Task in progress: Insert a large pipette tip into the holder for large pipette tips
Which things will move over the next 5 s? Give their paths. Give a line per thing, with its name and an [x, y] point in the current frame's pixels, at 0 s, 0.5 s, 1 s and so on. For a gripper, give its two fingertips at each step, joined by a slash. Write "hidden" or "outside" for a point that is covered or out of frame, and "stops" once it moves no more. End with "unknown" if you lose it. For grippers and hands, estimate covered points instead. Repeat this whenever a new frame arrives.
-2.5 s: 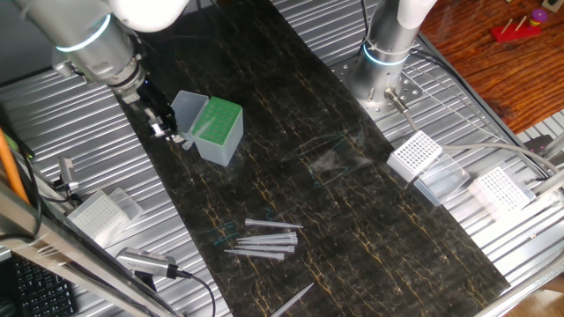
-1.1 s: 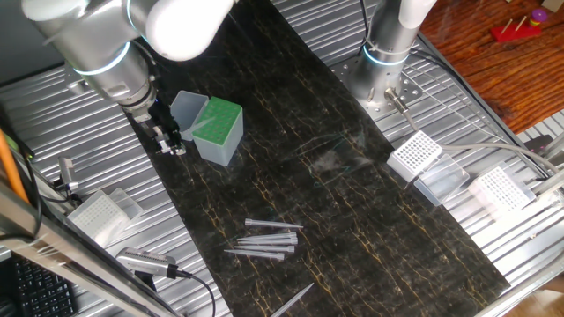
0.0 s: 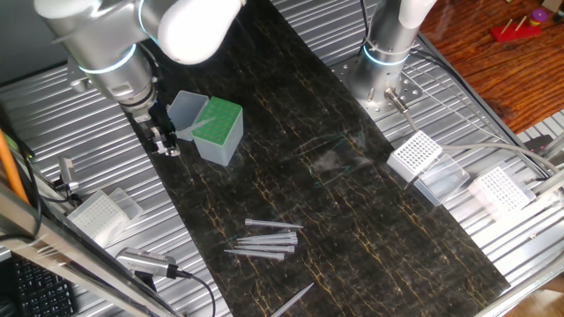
gripper: [175, 152]/[175, 152] [173, 150]/[173, 150] [176, 141]/[176, 141] [160, 143]/[160, 143] [164, 154]/[164, 154] [176, 154]/[176, 154] [181, 155]/[181, 155] stops

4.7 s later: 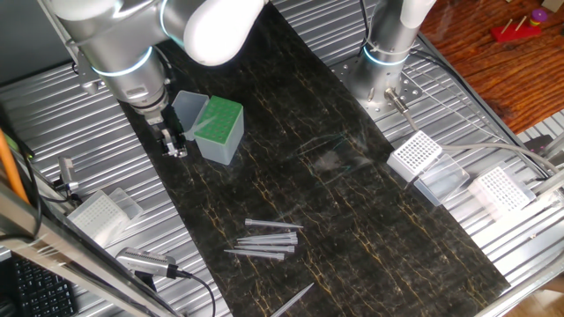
clear large pipette tip: [202, 122] [199, 126] [199, 124] [200, 125] [201, 125] [202, 126] [204, 129] [210, 128] [214, 125] stops
gripper: [182, 153]/[182, 153] [182, 154]/[180, 148] [180, 144]/[177, 137] [180, 139]/[177, 133] [183, 139]/[180, 132] [182, 141]/[179, 135] [182, 142]/[179, 136] [180, 142]/[177, 136] [177, 135]/[175, 129] [192, 123]/[189, 117] [187, 134]/[184, 128]

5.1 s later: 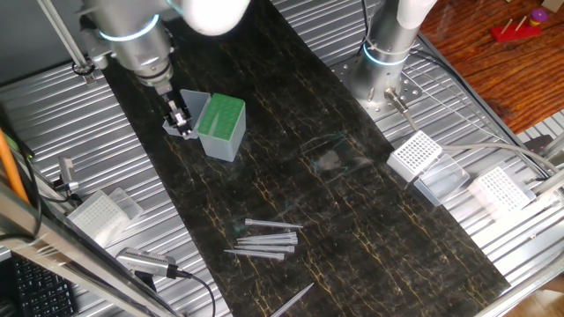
gripper: [188, 135]/[185, 129] [187, 136]/[184, 130] [188, 135]/[183, 129] [187, 134]/[182, 129] [180, 133]/[180, 133] [175, 137]/[175, 137] [176, 137]/[176, 137] stops

